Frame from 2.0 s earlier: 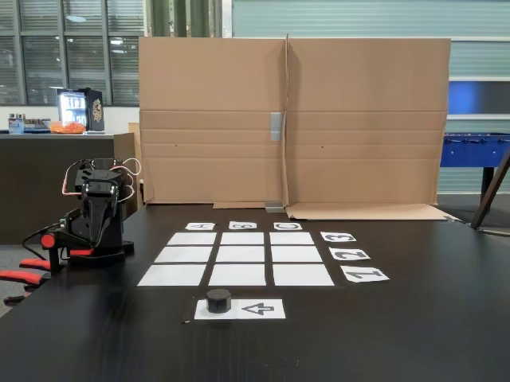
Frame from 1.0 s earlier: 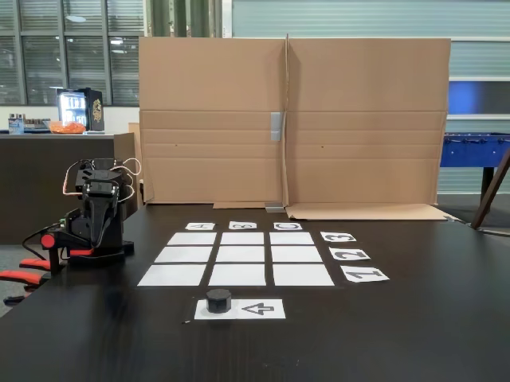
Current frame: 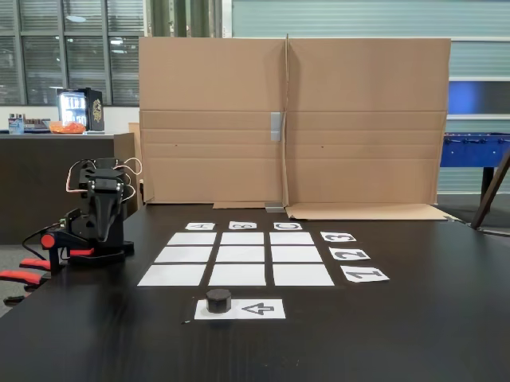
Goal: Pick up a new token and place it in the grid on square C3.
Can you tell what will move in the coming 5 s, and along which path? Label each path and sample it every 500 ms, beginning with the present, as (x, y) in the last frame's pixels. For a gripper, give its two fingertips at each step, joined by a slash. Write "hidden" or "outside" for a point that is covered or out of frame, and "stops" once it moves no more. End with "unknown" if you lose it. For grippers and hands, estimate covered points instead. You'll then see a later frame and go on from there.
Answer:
gripper: (101, 244)/(101, 244) (119, 228)/(119, 228) (121, 213)/(123, 208) (136, 218)/(144, 209) (153, 236)/(164, 235) (172, 258)/(186, 264) (189, 272)/(206, 282) (204, 279)/(223, 291) (211, 287)/(232, 300) (211, 293)/(232, 309) (212, 298)/(220, 305)

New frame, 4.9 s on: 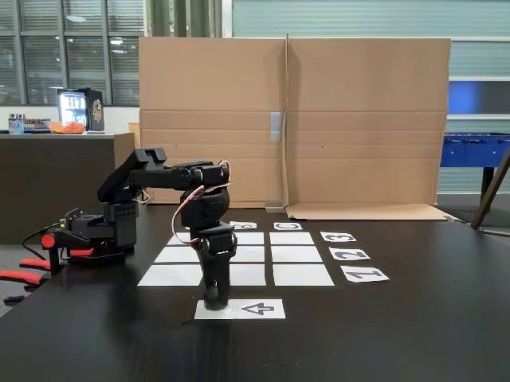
black round token: (216, 298) (208, 301) (213, 283) (230, 245) (235, 224) (240, 212) (244, 205) (254, 207) (262, 212) (271, 218) (278, 223)
gripper: (212, 298)/(224, 308) (207, 301)/(213, 307) (212, 288)/(218, 292) (228, 248)/(237, 250) (230, 228)/(241, 228) (234, 214)/(247, 214) (237, 211)/(250, 210) (248, 212)/(261, 211) (260, 221)/(272, 220) (271, 225)/(283, 223) (274, 225)/(285, 223)

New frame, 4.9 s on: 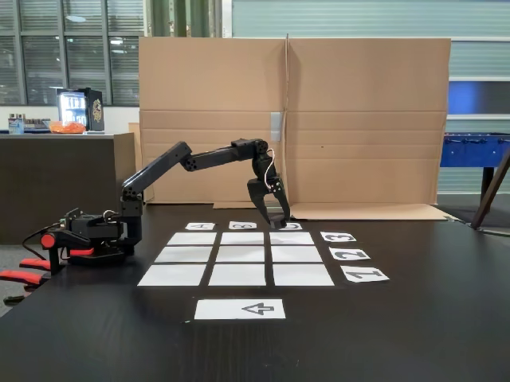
black round token: (278, 222) (280, 228) (282, 230) stops
gripper: (274, 225)/(285, 223) (274, 225)/(287, 223) (273, 224)/(302, 219) (277, 202)/(312, 190) (271, 182)/(304, 160) (235, 175)/(256, 146) (168, 182)/(170, 175) (117, 204)/(117, 204) (113, 221)/(113, 221) (118, 235)/(118, 235) (124, 240)/(124, 240)

